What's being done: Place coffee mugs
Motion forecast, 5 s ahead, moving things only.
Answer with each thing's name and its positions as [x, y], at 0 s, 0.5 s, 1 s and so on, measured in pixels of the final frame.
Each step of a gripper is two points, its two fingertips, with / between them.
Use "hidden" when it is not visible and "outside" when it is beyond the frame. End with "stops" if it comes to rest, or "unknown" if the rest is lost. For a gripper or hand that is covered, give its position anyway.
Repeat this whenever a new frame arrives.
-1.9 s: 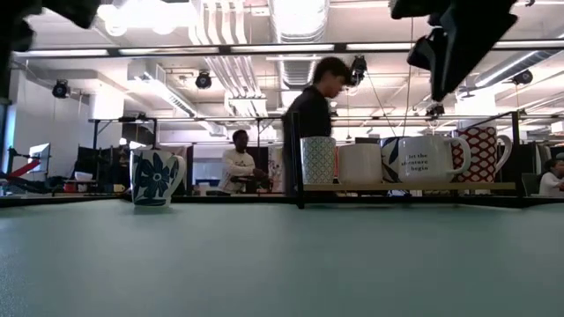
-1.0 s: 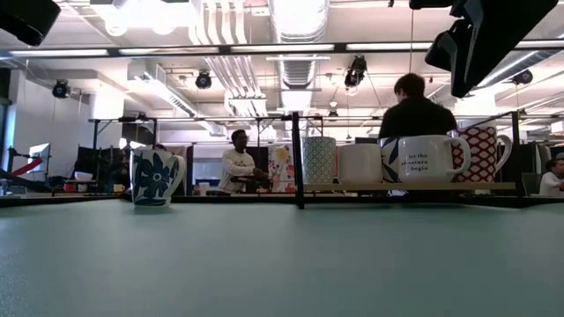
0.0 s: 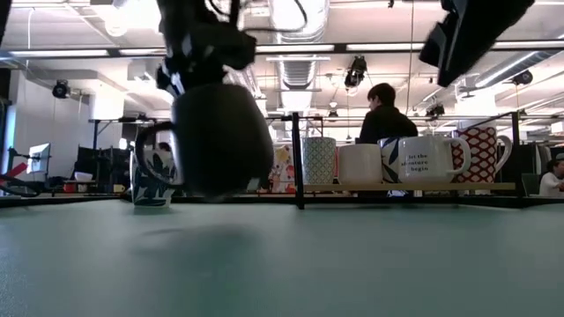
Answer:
black round mug: [214, 142] [256, 168] [264, 171] [267, 171] [271, 170] [275, 168] [344, 151] [375, 151] [381, 163] [388, 170] [396, 170]
robot's left gripper: [208, 137]/[208, 136] [249, 151]/[250, 151] [241, 123]/[244, 122] [209, 61]/[211, 56] [165, 83]/[165, 81] [148, 108]/[149, 109] [153, 107]/[153, 107] stops
robot's right gripper: [450, 103]/[442, 111] [395, 69]/[385, 76] [354, 88]/[347, 92] [309, 124]/[299, 123] [267, 152]/[263, 151] [278, 180]/[275, 180] [379, 180]/[378, 180] [406, 151]/[401, 152] [413, 173]/[400, 174] [424, 161]/[412, 166] [397, 155]/[394, 162]

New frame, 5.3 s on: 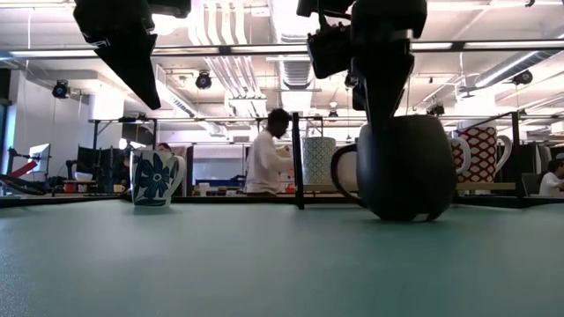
black round mug: [401, 168] [388, 167] [367, 159] [362, 172] [362, 172] [362, 172] [362, 172] [371, 172] [377, 172] [368, 174] [364, 174]
robot's right gripper: [373, 159]/[373, 164] [381, 163]/[380, 164] [389, 150]/[388, 150] [386, 154]/[372, 155] [375, 131]/[369, 139] [323, 132]/[336, 142] [322, 164]/[335, 168] [351, 169]/[351, 169] [391, 158]/[390, 159] [366, 165]/[366, 165] [374, 154]/[371, 157]

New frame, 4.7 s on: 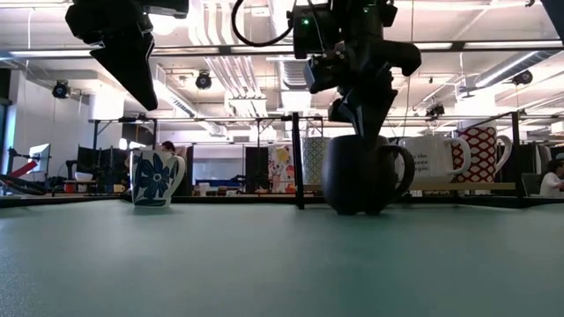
black round mug: [364, 174] [364, 174] [364, 174] [364, 174] [364, 174] [364, 174] [364, 169] [373, 148] [382, 134] [389, 132] [389, 137]
robot's left gripper: [154, 106]/[154, 107] [154, 106]/[154, 107] [158, 104]/[158, 106] [158, 104]/[158, 106] [158, 104]/[158, 106] [161, 103]/[161, 105] stops
robot's right gripper: [366, 168]/[365, 169] [375, 130]/[374, 134] [383, 110]/[386, 113] [399, 150]/[411, 157] [387, 180]/[401, 182] [393, 193]/[399, 194] [389, 178]/[394, 178] [385, 136]/[389, 137] [384, 121]/[388, 121] [388, 121]/[392, 123] [389, 125]/[393, 127]

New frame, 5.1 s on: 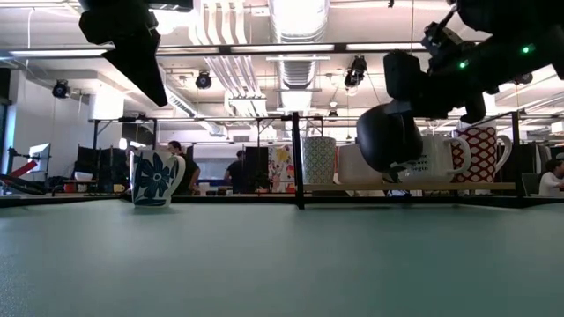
black round mug: [389, 138] [379, 142] [369, 146] [343, 150] [340, 152] [344, 154] [348, 153] [353, 153] [369, 155] stops
robot's right gripper: [389, 128]/[394, 130] [375, 133]/[380, 134] [362, 131]/[367, 132] [335, 137]/[340, 138] [332, 141]/[337, 142] [333, 155]/[337, 155] [334, 152]/[339, 152] [338, 161]/[341, 161] [336, 162]/[345, 162] [352, 160]/[360, 161] [359, 159]/[366, 160]

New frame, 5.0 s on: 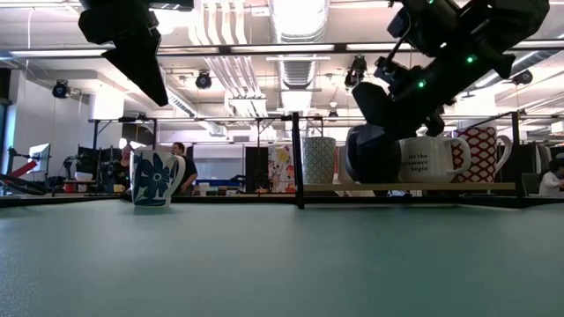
white mug with blue flower: [156, 178] [156, 178] [156, 178] [156, 178] [156, 178] [156, 178] [156, 178] [156, 178] [156, 176] [215, 141] [293, 131]
robot's left gripper: [165, 101]/[166, 103] [165, 101]/[166, 103] [165, 101]/[166, 103] [168, 103]/[169, 105] [174, 124]/[175, 127] [151, 132]/[154, 134] [160, 146]/[163, 148] [153, 170]/[155, 172] [157, 173]/[157, 173] [213, 132]/[213, 132] [282, 122]/[282, 122]
robot's right gripper: [359, 159]/[366, 160] [363, 171]/[370, 171] [365, 171]/[371, 172] [367, 141]/[371, 145] [367, 118]/[369, 123] [387, 108]/[387, 110] [394, 107]/[394, 108] [398, 110]/[398, 111] [402, 112]/[401, 113] [407, 115]/[406, 116] [412, 117]/[411, 118]

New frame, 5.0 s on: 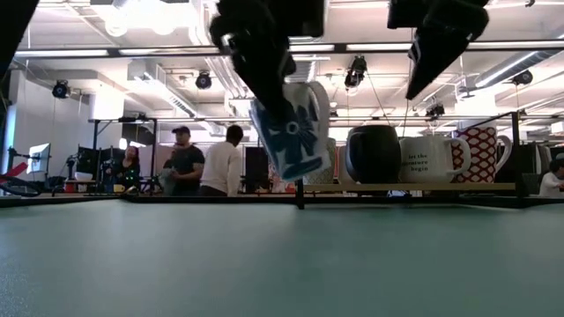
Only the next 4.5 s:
white mug with blue flower: [293, 131] [299, 159] [304, 167] [308, 170] [311, 172] [311, 172] [311, 172] [305, 172] [306, 171] [313, 170]
robot's left gripper: [282, 122]/[282, 122] [290, 152]/[289, 152] [294, 158]/[292, 160] [293, 147]/[290, 148] [275, 107]/[273, 108] [212, 80]/[212, 81] [166, 96]/[166, 98] [152, 117]/[152, 120] stops
robot's right gripper: [412, 117]/[411, 118] [432, 125]/[430, 126] [431, 125]/[430, 126] [431, 125]/[428, 125] [417, 118]/[414, 119] [389, 135]/[383, 135] [360, 145]/[355, 143] [340, 153]/[332, 149] [335, 166]/[326, 160] [338, 167]/[336, 167]

